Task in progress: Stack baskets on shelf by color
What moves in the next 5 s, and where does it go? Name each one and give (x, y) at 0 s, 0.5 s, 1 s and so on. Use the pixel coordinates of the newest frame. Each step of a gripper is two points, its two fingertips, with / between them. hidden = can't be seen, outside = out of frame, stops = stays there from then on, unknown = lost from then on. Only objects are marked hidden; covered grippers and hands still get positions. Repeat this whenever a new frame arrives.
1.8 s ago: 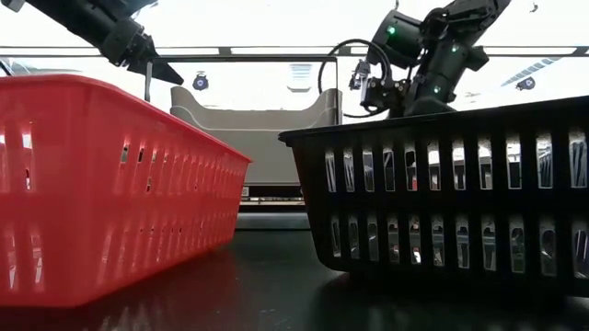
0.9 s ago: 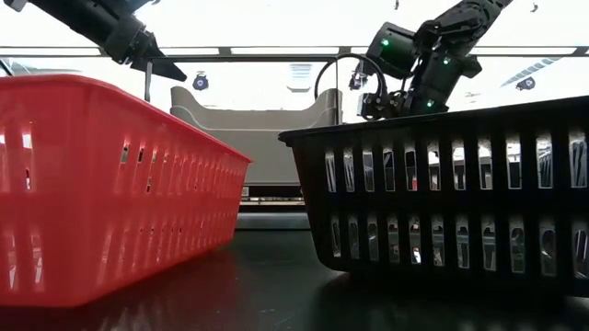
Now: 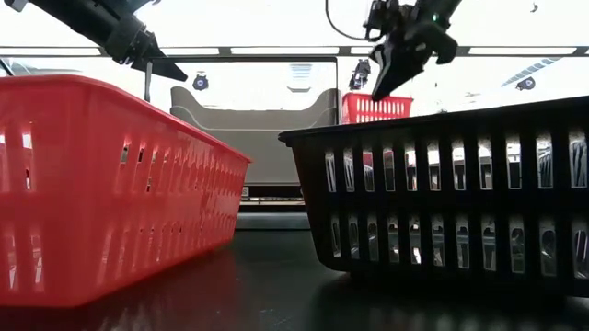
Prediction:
red slotted plastic basket: (375, 118) (350, 96) (318, 86) (290, 97) (282, 97) (285, 92) (288, 91) (286, 92) (284, 92) (276, 102) hidden
robot's left gripper: (187, 76)/(187, 76) (187, 76)/(187, 76) (192, 65)/(192, 65) (199, 47)/(199, 47) (214, 19)/(214, 19) (258, 12)/(257, 13) (287, 63)/(282, 63) (288, 84)/(286, 84) (290, 81)/(290, 81) (286, 90)/(286, 90) (275, 109)/(275, 109)
robot's right gripper: (372, 100)/(372, 100) (370, 81)/(370, 81) (344, 61)/(343, 61) (319, 98)/(318, 98) (315, 95)/(314, 95) (327, 87)/(327, 87) (329, 85)/(328, 84) (329, 86)/(329, 85) (326, 84)/(321, 82) (335, 66)/(326, 62) (357, 33)/(353, 34)

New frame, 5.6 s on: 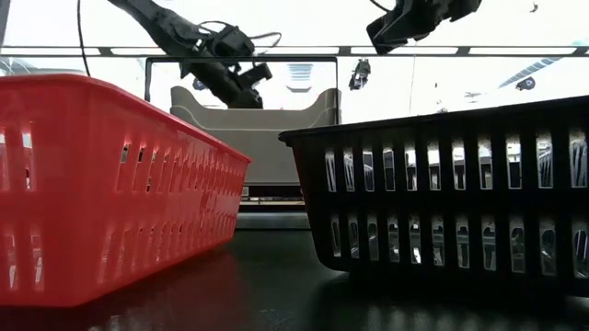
robot's left gripper: (277, 132)/(277, 132) (275, 136)/(275, 137) (274, 137)/(274, 137) (274, 137)/(274, 137) (274, 138)/(274, 138) (274, 143)/(274, 143) (274, 143)/(274, 143) (274, 143)/(274, 143) (273, 137)/(273, 138) (262, 98)/(262, 97) (253, 21)/(251, 19)
robot's right gripper: (380, 38)/(375, 40) (380, 54)/(376, 57) (382, 61)/(378, 63) (383, 62)/(378, 65) (383, 62)/(378, 65) (383, 63)/(379, 66) (383, 63)/(378, 66) (383, 63)/(379, 66) (383, 63)/(379, 66) (389, 65)/(384, 68) (386, 52)/(381, 56)

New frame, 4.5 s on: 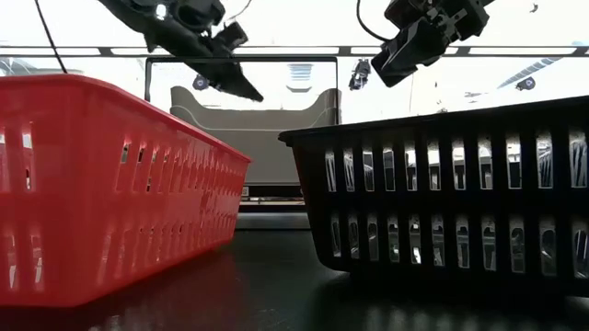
black slotted plastic basket: (451, 197) (451, 197) (451, 197) (451, 197) (451, 197) (451, 197) (435, 176) hidden hidden (313, 30) (290, 74)
robot's left gripper: (262, 98)/(262, 97) (253, 21)/(251, 19) (242, 8)/(240, 4) outside outside outside outside outside outside (208, 0)/(209, 1) (205, 19)/(207, 22)
robot's right gripper: (389, 65)/(384, 68) (386, 52)/(381, 56) (444, 6)/(434, 13) (467, 7)/(426, 36) (576, 35)/(491, 75) outside/(531, 165) (581, 187)/(573, 188) outside outside (320, 1)/(320, 1) (295, 96)/(295, 96)

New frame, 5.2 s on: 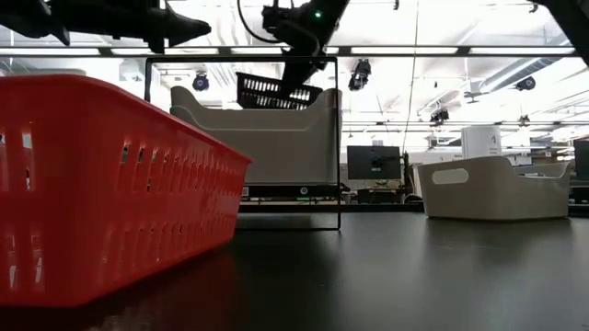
robot's left gripper: (207, 26)/(209, 28) (208, 32)/(210, 34) (209, 32)/(210, 35) (209, 33)/(211, 36) (209, 34)/(211, 37) (209, 42)/(211, 45) (209, 57)/(209, 60) (209, 57)/(210, 60) (209, 58)/(210, 61) (202, 110)/(202, 112) (213, 154)/(213, 154)
robot's right gripper: (283, 97)/(283, 97) (267, 118)/(267, 118) (269, 130)/(269, 130) (270, 131)/(270, 131) (269, 129)/(271, 129) (280, 108)/(280, 109) (315, 138)/(315, 138) (313, 164)/(313, 164) (306, 163)/(306, 163) (313, 164)/(313, 164) (317, 158)/(317, 158)

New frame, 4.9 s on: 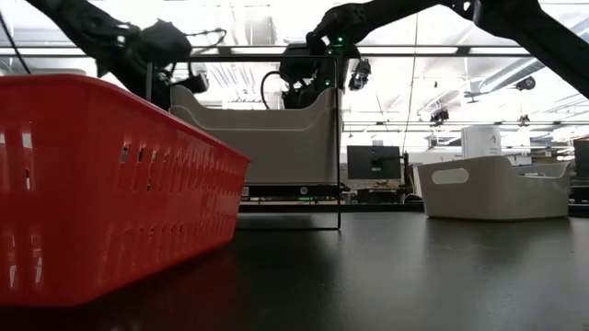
gray plastic bin with handles: (494, 189) (494, 189) (494, 189) (494, 189) (494, 189) (494, 189) (494, 189) (491, 189) (481, 176) (430, 113) (378, 81)
robot's left gripper: (210, 149)/(210, 149) (221, 159)/(221, 159) (221, 158)/(221, 158) (220, 106)/(220, 106) (219, 57)/(219, 57) stops
robot's right gripper: (317, 158)/(317, 158) (317, 158)/(317, 158) (319, 152)/(319, 152) (333, 110)/(333, 110) (414, 99)/(414, 101) (478, 130)/(474, 135) (555, 160)/(536, 165) (540, 188)/(529, 188) (495, 172)/(495, 172) (421, 85)/(421, 86) (370, 49)/(370, 49)

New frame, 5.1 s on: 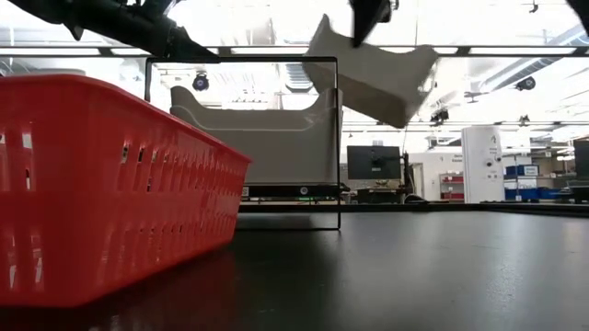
gray plastic bin with handles: (368, 76) (327, 63) (317, 56) (312, 81) (322, 85) (322, 85) (322, 85) (319, 84) (304, 83) (288, 81) (275, 80)
robot's right gripper: (357, 48)/(357, 48) (324, 31)/(324, 31) (318, 15)/(318, 15) (310, 38)/(309, 39) (301, 28)/(299, 33) (340, 27)/(340, 28) (364, 84)/(364, 84) (385, 95)/(385, 95) (376, 91)/(376, 91) (359, 85)/(359, 85) (349, 82)/(349, 82)

